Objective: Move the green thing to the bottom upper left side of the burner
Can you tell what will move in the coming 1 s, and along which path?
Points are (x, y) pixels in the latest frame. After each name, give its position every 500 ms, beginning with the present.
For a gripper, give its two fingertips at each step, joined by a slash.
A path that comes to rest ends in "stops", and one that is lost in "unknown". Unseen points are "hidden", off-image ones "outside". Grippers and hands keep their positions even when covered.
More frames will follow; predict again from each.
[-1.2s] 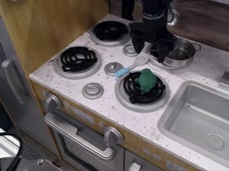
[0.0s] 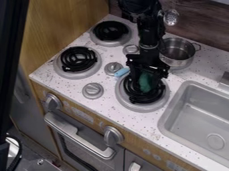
green plush toy: (146, 81) (134, 59) (119, 40)
black robot gripper: (135, 85)/(155, 90) (125, 63)/(141, 67) (111, 44)/(125, 46)

